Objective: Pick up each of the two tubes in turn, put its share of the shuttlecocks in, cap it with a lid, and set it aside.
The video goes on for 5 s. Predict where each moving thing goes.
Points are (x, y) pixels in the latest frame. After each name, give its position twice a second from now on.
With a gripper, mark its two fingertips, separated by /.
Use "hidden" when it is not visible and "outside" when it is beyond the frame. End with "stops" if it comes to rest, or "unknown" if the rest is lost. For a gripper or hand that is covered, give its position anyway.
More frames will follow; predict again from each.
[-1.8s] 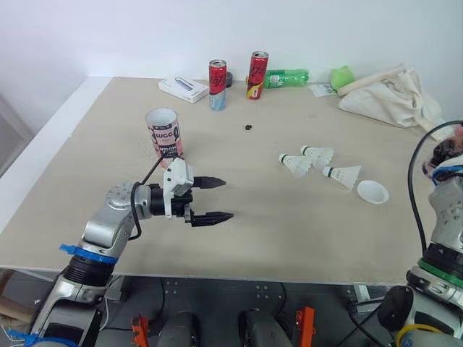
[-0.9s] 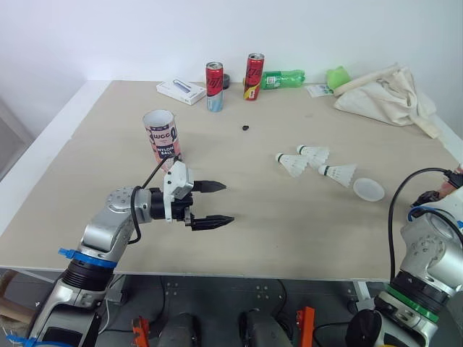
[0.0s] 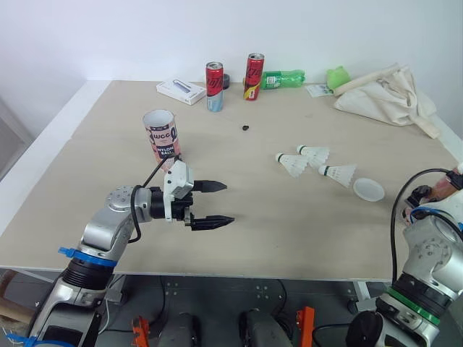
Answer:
pink shuttlecock tube with navy label: (164, 140) (164, 140) (164, 140) (164, 140) (164, 140) (164, 140) (164, 140) (167, 139) (169, 137) (169, 137) (188, 158)
left gripper: (227, 187)/(235, 219) (228, 185)/(236, 217) (228, 185)/(236, 217) (201, 186)/(214, 210) (174, 187)/(192, 202) (144, 168)/(168, 178) (150, 154)/(172, 164) (158, 145)/(180, 156) (163, 139)/(183, 151) (163, 139)/(182, 150) (184, 155)/(190, 177)
right gripper: (406, 201)/(430, 187) (402, 206)/(426, 190) (391, 211)/(417, 192) (326, 204)/(353, 190) (262, 197)/(289, 188) (241, 197)/(265, 179) (239, 192)/(264, 172) (239, 190)/(265, 170) (239, 190)/(265, 169) (239, 189)/(266, 168) (288, 181)/(315, 168)

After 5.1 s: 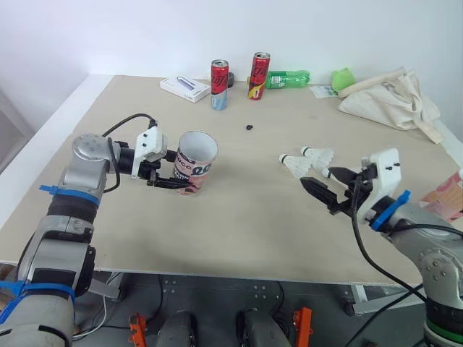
pink shuttlecock tube with navy label: (193, 163) (204, 187) (204, 187) (204, 188) (204, 188) (206, 188) (209, 189) stops
white shuttlecock: (293, 164) (293, 164) (289, 152) (284, 141) (273, 136) (236, 159) hidden hidden hidden hidden hidden
left gripper: (190, 159)/(192, 184) (200, 181)/(198, 207) (200, 182)/(198, 208) (200, 182)/(198, 208) (201, 183)/(198, 209) (203, 183)/(200, 209) stops
right gripper: (300, 179)/(328, 168) (287, 189)/(313, 179) (283, 172)/(302, 165) (280, 155)/(290, 150) (271, 147)/(274, 143) (239, 172)/(242, 166) (244, 185)/(245, 167) (309, 188)/(321, 172) (343, 186)/(363, 176) (336, 181)/(354, 174) (335, 182)/(343, 178)

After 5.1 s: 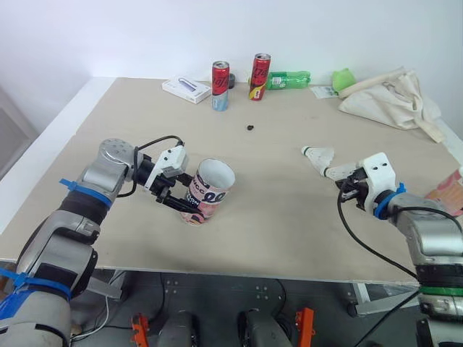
white shuttlecock: (341, 173) (306, 150) hidden hidden hidden hidden hidden hidden hidden hidden hidden
white shuttlecock: (316, 155) (316, 155) (316, 155) (316, 155) (316, 155) (316, 155) (318, 152) (310, 148) (267, 159) (224, 171) (217, 177)
right gripper: (336, 182)/(341, 179) (313, 165)/(317, 160) (311, 167)/(322, 160) (309, 170)/(327, 159) (307, 173)/(332, 158) (307, 164)/(330, 152) (303, 152)/(321, 147) (302, 153)/(306, 148) (268, 167)/(268, 154) (234, 180)/(230, 159) (253, 186)/(247, 153)

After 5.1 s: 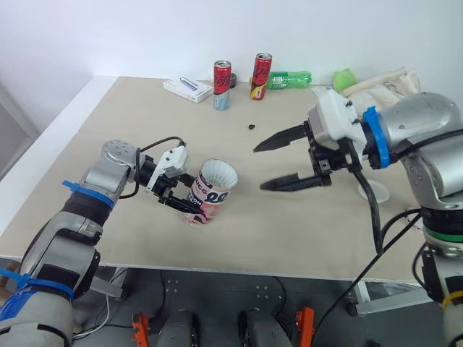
pink shuttlecock tube with navy label: (211, 192) (211, 192) (211, 192) (212, 192) (212, 192) (219, 197) (224, 201) stops
white shuttlecock: (217, 178) (217, 177) (218, 178) (220, 178) (221, 179) (227, 182) (231, 185) stops
round white plastic lid: (370, 191) (370, 191) hidden hidden hidden hidden (370, 191) (370, 191) (370, 191) (373, 189) (344, 186)
left gripper: (206, 187)/(204, 213) (206, 186)/(204, 212) (207, 186)/(205, 212) (207, 186)/(205, 212) (208, 186)/(205, 212) (214, 192)/(213, 218) (219, 196)/(218, 222) stops
right gripper: (260, 187)/(253, 151) (231, 181)/(230, 177) (230, 180)/(229, 176) (229, 178)/(228, 174) (236, 171)/(234, 167) (291, 176)/(291, 172) (332, 186)/(334, 177) (351, 202)/(357, 181) (358, 207)/(367, 183) (362, 202)/(369, 192) (340, 195)/(343, 191)

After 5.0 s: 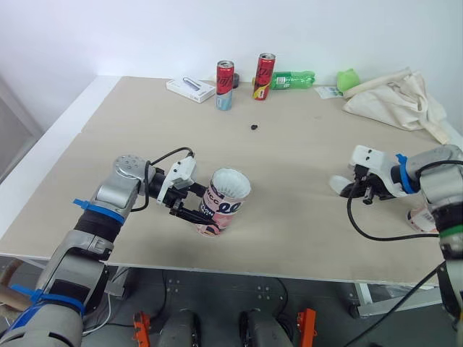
pink shuttlecock tube with navy label: (223, 202) (223, 201) (222, 201) (222, 200) (222, 199) (223, 198) (226, 197) (228, 196) (231, 197) (232, 197) (235, 200)
round white plastic lid: (344, 186) (304, 182) (265, 179) (232, 178) (230, 179) (231, 178) (232, 176) (232, 174) (231, 176) (234, 175) (237, 179)
left gripper: (218, 197)/(216, 223) (218, 196)/(216, 222) (218, 196)/(216, 222) (218, 195)/(216, 221) (218, 194)/(216, 220) (219, 192)/(218, 218) (222, 192)/(222, 218) (224, 192)/(226, 218) (228, 193)/(233, 218) (228, 194)/(233, 219) (230, 196)/(234, 222)
right gripper: (340, 195)/(343, 191) (306, 195)/(307, 190) (272, 194)/(272, 189) (245, 196)/(242, 191) (243, 198)/(240, 193) (245, 195)/(242, 190) (247, 191)/(244, 186) (248, 187)/(245, 182) (249, 187)/(246, 182) (255, 180)/(251, 173) (263, 183)/(252, 169)

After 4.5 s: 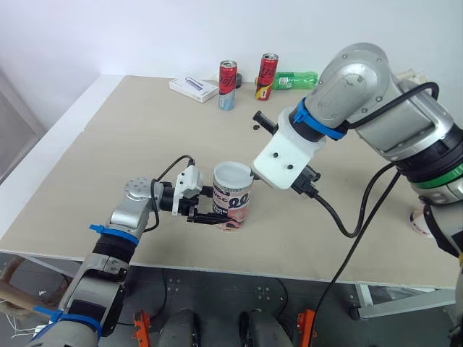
pink shuttlecock tube with navy label: (232, 197) (235, 200) (238, 204) (240, 207) (240, 207) (241, 207) (240, 206) (239, 206) (237, 207) (242, 205) (247, 192)
round white plastic lid: (234, 175) (237, 179) (241, 183) (245, 187) (245, 187) (245, 188) (243, 188) (242, 188) (239, 189) (245, 186) (252, 173)
left gripper: (228, 194)/(233, 219) (230, 196)/(234, 222) (232, 199)/(236, 226) (234, 202)/(237, 229) (235, 201)/(237, 229) (235, 201)/(237, 229) (234, 201)/(236, 228) (233, 201)/(235, 228) (231, 201)/(234, 228) (237, 200)/(239, 226) (242, 189)/(246, 213)
right gripper: (255, 180)/(251, 173) (263, 183)/(252, 169) (271, 186)/(253, 165) (279, 189)/(254, 161) (263, 190)/(248, 171) (248, 190)/(241, 182) (243, 194)/(239, 190) (244, 200)/(240, 196) (242, 200)/(239, 196) (259, 164)/(257, 159) (304, 181)/(305, 177)

